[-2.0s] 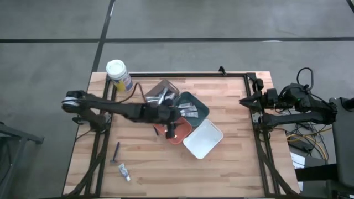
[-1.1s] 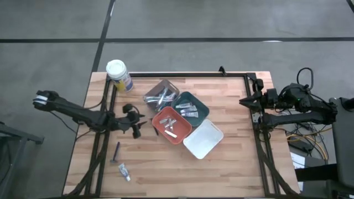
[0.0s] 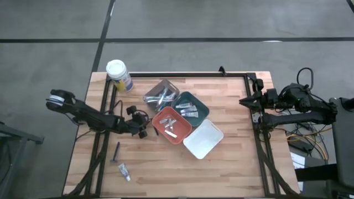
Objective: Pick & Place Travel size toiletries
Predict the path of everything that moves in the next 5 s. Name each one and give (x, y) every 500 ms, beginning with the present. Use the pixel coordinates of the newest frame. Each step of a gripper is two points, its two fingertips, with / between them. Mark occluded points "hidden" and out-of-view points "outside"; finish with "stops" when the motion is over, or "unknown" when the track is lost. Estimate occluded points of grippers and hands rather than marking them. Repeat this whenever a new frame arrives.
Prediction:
dark blue disposable razor: (154, 127) (154, 128) (154, 128) (154, 128) hidden hidden hidden hidden (144, 123) (145, 122) (146, 121)
left gripper: (148, 119)/(150, 124) (150, 123)/(151, 128) (149, 122)/(151, 127) (153, 127)/(154, 132) (151, 128)/(150, 132) (146, 126)/(144, 131) (143, 125)/(141, 130) (143, 124)/(142, 129) stops

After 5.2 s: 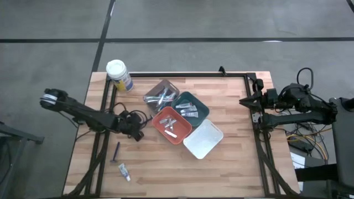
dark blue disposable razor: (146, 122) (146, 121) (149, 120) (157, 119) (172, 122) (194, 129) (203, 134) stops
left gripper: (141, 123)/(142, 126) (141, 124)/(142, 125) (145, 122)/(146, 124) (154, 120)/(155, 122) (169, 123)/(170, 125) (190, 130)/(191, 132) (198, 135)/(199, 137) (195, 135)/(196, 140) (187, 136)/(189, 142) (169, 138)/(170, 145) (144, 143)/(142, 148)

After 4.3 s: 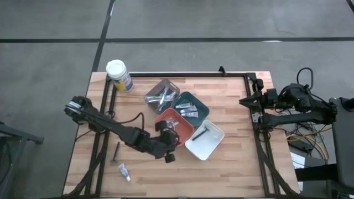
dark blue disposable razor: (116, 153) (116, 153) (116, 153) (116, 153) (116, 153) (116, 153) (116, 153) (119, 153) (125, 153) (139, 150) (158, 144)
left gripper: (179, 137)/(181, 143) (154, 141)/(153, 147) (130, 146)/(126, 151) (120, 148)/(114, 151) (120, 148)/(114, 150) (120, 149)/(114, 149) (119, 149)/(116, 149) (122, 149)/(120, 150) (129, 149)/(127, 150) (144, 146)/(143, 147) (161, 141)/(161, 143)

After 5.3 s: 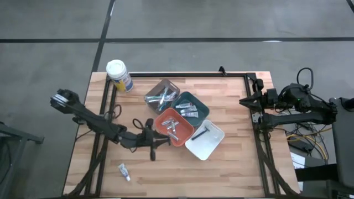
dark blue disposable razor: (168, 140) (183, 137) (198, 141) (204, 142) (205, 134) (208, 147) (209, 151) stops
left gripper: (169, 138)/(169, 140) (185, 133)/(185, 135) (201, 138)/(200, 140) (208, 138)/(207, 140) (209, 130)/(209, 132) (210, 127)/(210, 133) (210, 127)/(210, 134) (208, 128)/(209, 135) (205, 141)/(204, 148) (194, 148)/(193, 156) (180, 154)/(178, 161)

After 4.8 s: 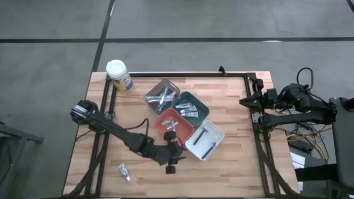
small toothpaste tube: (124, 172) (124, 172) (124, 172) hidden hidden hidden hidden hidden (177, 144) (185, 132) (189, 126)
left gripper: (186, 150)/(186, 158) (169, 160)/(166, 166) (150, 169)/(144, 174) (133, 171)/(126, 175) (127, 171)/(123, 173) (137, 166)/(134, 169) (151, 161)/(148, 163) (165, 154)/(162, 156) (178, 141)/(175, 142) (187, 128)/(184, 129) (190, 123)/(187, 124)

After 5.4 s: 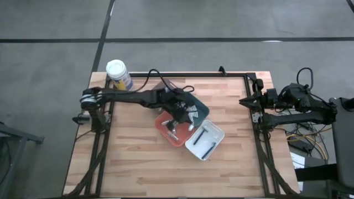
small toothpaste tube: (191, 122) (197, 112) (194, 118) stops
left gripper: (192, 119)/(189, 120) (199, 107)/(196, 111) (198, 107)/(196, 114) (195, 106)/(193, 114) (182, 102)/(180, 110) (163, 102)/(162, 109) (150, 105)/(150, 111) (144, 106)/(144, 111) (141, 107)/(141, 112) stops

